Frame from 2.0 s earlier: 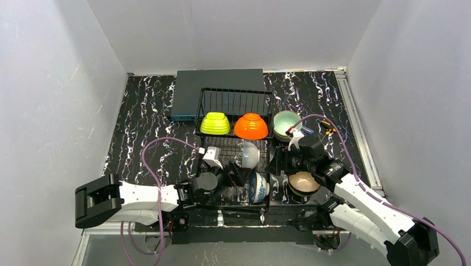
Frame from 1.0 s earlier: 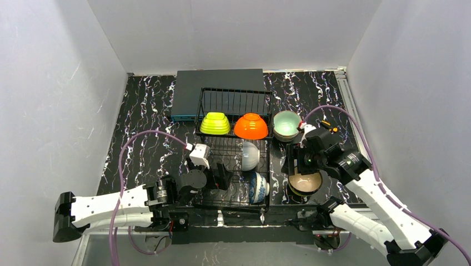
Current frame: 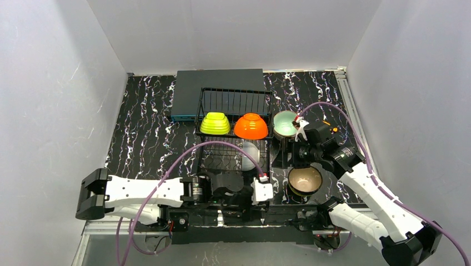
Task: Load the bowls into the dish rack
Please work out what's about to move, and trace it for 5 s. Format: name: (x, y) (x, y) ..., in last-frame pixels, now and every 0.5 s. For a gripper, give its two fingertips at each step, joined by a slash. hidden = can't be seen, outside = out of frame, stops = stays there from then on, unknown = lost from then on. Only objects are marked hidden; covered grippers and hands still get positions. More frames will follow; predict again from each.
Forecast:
blue bowl with tan interior: (304, 181) (305, 179) (306, 179) (306, 179) (306, 179) (306, 179) (303, 170) (272, 175) (242, 174) (234, 172) (234, 171)
robot's left gripper: (265, 186)/(267, 214) (284, 184)/(282, 211) (303, 186)/(298, 209) (307, 188)/(303, 202) (306, 194)/(305, 199) (304, 196)/(304, 198) (307, 190)/(306, 192) (274, 196)/(274, 197) (243, 187)/(243, 188) (238, 183)/(239, 184) (241, 182)/(242, 183)
robot's right gripper: (273, 164)/(287, 164) (283, 157)/(296, 160) (292, 156)/(304, 161) (294, 149)/(307, 154) (294, 146)/(306, 150) (294, 139)/(307, 143) (294, 130)/(307, 134) (287, 145)/(298, 150) (268, 164)/(278, 166) (270, 164)/(271, 165) (281, 159)/(281, 159)

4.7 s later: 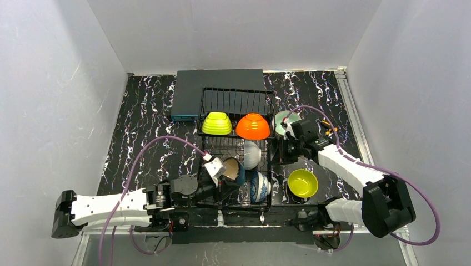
blue bowl with tan interior: (233, 172) (235, 170) (235, 171) (234, 171) (233, 171) (233, 172) (233, 171) (241, 171) (249, 172) (251, 171) (252, 169)
blue and white patterned bowl: (260, 187) (260, 187) (260, 187) (260, 187) (260, 187) (262, 186) (268, 181) stops
robot's left gripper: (239, 183)/(240, 184) (243, 181)/(244, 182) (242, 180)/(243, 181) (242, 180)/(243, 181) (241, 180)/(242, 181) (240, 180)/(241, 181) (240, 179)/(241, 180) (248, 181)/(249, 181) (254, 181)/(255, 182) (255, 182)/(256, 183) (259, 182)/(259, 183)
robot's right gripper: (273, 162)/(273, 162) (281, 156)/(282, 156) (268, 161)/(279, 162) (263, 165)/(270, 166) (267, 160)/(270, 161) (271, 160)/(271, 160) (274, 154)/(274, 154) (271, 145)/(285, 145) (269, 152)/(283, 153) (266, 158)/(273, 163) (263, 161)/(269, 166)

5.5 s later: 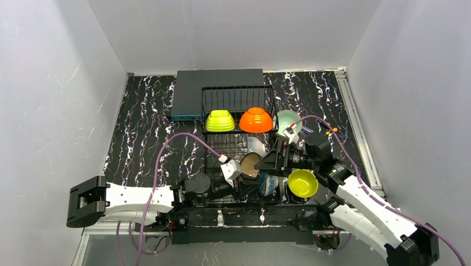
robot's left gripper: (261, 182)/(262, 183) (261, 181)/(261, 182) (261, 183)/(261, 184) (258, 178)/(261, 185) (240, 162)/(252, 177) (238, 166)/(252, 173) (244, 164)/(254, 166) (245, 162)/(247, 162) (241, 163)/(242, 163) stops
robot's right gripper: (254, 166)/(262, 171) (249, 167)/(257, 172) (248, 169)/(255, 174) (249, 167)/(258, 170) (256, 166)/(266, 167) (257, 166)/(267, 165) (257, 166)/(266, 165) (253, 165)/(264, 164) (250, 159)/(260, 160) (248, 162)/(257, 163) (248, 163)/(256, 164)

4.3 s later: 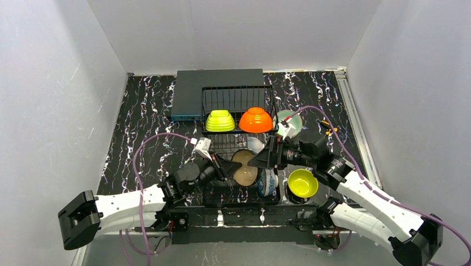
blue bowl with tan interior: (246, 168) (248, 168) (249, 169) (251, 169) (253, 165) (254, 167) (257, 170) (264, 174) stops
ribbed lime bowl: (220, 121) (220, 121) (220, 121) (220, 121) (220, 121) (220, 121) (226, 126) stops
blue and white patterned bowl: (268, 181) (268, 181) (268, 181) (268, 181) (268, 181) (268, 181) (277, 181) stops
robot's left gripper: (240, 163)/(242, 163) (242, 160)/(243, 161) (242, 159)/(243, 159) (236, 156)/(245, 158) (220, 161)/(236, 164) (194, 186)/(214, 186) (216, 196)/(227, 195) (218, 192)/(234, 190) (222, 179)/(236, 183) (256, 177)/(266, 184) (271, 182)/(278, 186)
robot's right gripper: (248, 162)/(259, 162) (247, 164)/(256, 165) (250, 163)/(258, 164) (253, 166)/(263, 167) (254, 163)/(266, 162) (255, 165)/(267, 163) (258, 168)/(271, 166) (263, 172)/(277, 169) stops

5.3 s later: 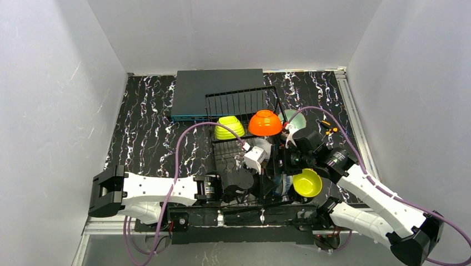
blue bowl with tan interior: (265, 177) (261, 180) (260, 185) (266, 185) (269, 184) (265, 182) (263, 181) (263, 182) (260, 183) (257, 183) (255, 184)
robot's left gripper: (274, 182)/(276, 183) (266, 184)/(267, 185) (263, 189)/(264, 190) (272, 189)/(273, 189) (272, 186)/(272, 186) (264, 183)/(264, 183) (262, 181)/(262, 181) (264, 182)/(264, 182) (259, 181)/(260, 181) (252, 181)/(252, 181) (249, 187)/(253, 183)
robot's right gripper: (263, 173)/(278, 171) (259, 170)/(275, 169) (260, 165)/(276, 163) stops

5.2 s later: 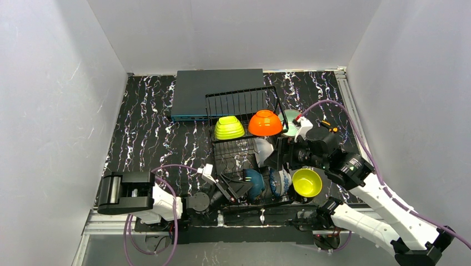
smooth yellow-green bowl: (307, 183) (307, 183) (307, 183) (307, 183) (307, 183) (308, 184) (311, 176) (312, 166) (305, 159) (291, 164) (280, 168)
robot's left gripper: (248, 187)/(253, 183) (237, 178)/(245, 178) (224, 174)/(238, 176) (218, 174)/(235, 177) (223, 178)/(239, 180) (226, 179)/(242, 181) (226, 179)/(242, 182) (224, 176)/(240, 179) (221, 167)/(238, 177) (232, 168)/(243, 192) (236, 172)/(238, 200)
robot's right gripper: (265, 161)/(282, 158) (282, 156)/(302, 156) (295, 160)/(315, 168) (296, 170)/(316, 181) (294, 165)/(310, 176) (298, 169)/(306, 175) (296, 168)/(302, 172) (302, 161)/(302, 161) (296, 152)/(296, 152) (283, 164)/(283, 164) (275, 169)/(275, 169)

